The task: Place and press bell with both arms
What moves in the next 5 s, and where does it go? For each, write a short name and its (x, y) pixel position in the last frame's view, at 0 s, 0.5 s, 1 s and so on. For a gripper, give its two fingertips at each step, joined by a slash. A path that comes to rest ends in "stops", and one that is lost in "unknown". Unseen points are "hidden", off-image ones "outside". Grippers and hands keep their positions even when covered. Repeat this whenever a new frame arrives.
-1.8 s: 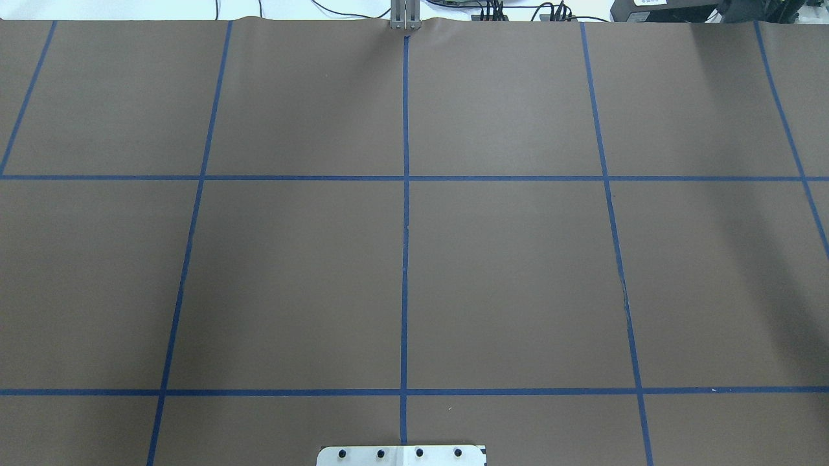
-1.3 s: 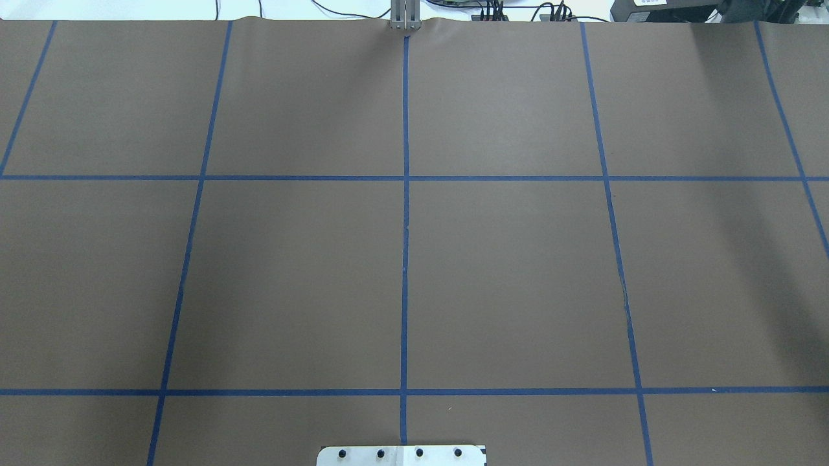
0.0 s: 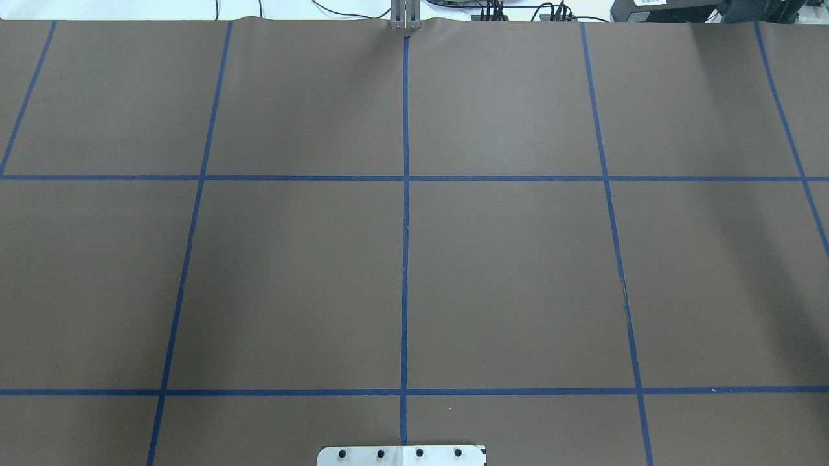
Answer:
robot's right gripper: outside outside (826, 194)/outside (796, 200)/outside (790, 204)/outside (785, 209)/outside (781, 212)/(827, 207) stops

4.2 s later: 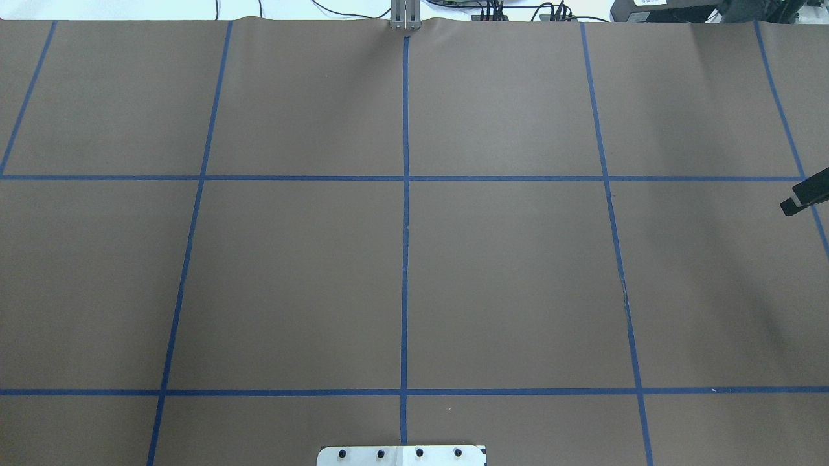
light blue bell: hidden hidden hidden hidden hidden hidden hidden hidden hidden (135, 237) (239, 227)
robot's left gripper: outside outside outside outside outside outside outside outside outside (47, 254)/(83, 246) (265, 215)/(300, 207)

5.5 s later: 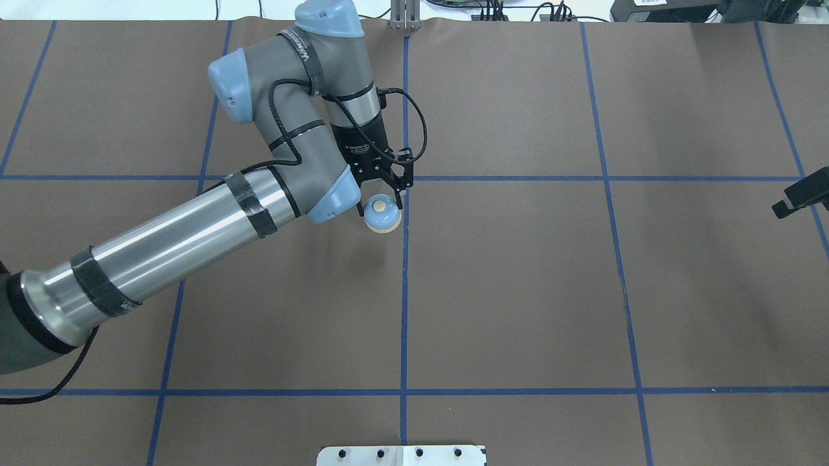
light blue bell: (382, 214) (404, 232) (405, 241) stops
robot's left gripper: (364, 213)/(397, 207) (387, 229)/(419, 224) (387, 236)/(422, 231) (368, 202)/(416, 193) (263, 193)/(312, 179) (159, 197)/(208, 184) (129, 194)/(179, 181) stops
robot's right gripper: (772, 216)/(816, 209) (771, 214)/(815, 207) (766, 211)/(810, 204) (698, 196)/(746, 192) (537, 207)/(580, 214) (440, 241)/(442, 241) (393, 248)/(393, 248) (392, 243)/(392, 243) (396, 234)/(396, 234) (402, 237)/(402, 237) (418, 227)/(418, 227)

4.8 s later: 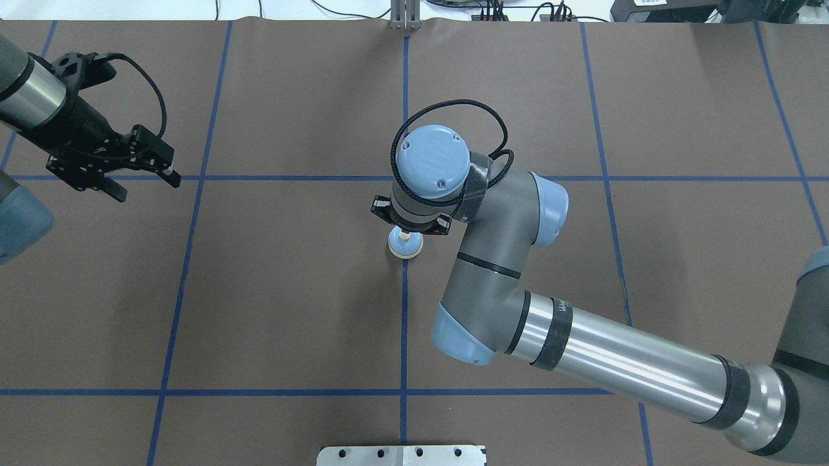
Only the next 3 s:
robot's left gripper: (127, 196)/(177, 183) (126, 195)/(176, 182) (92, 187)/(142, 177) outside/(24, 185) outside outside outside
robot's right gripper: (405, 230)/(405, 230) (465, 221)/(465, 221) (589, 199)/(589, 199) (737, 179)/(772, 181) outside outside outside

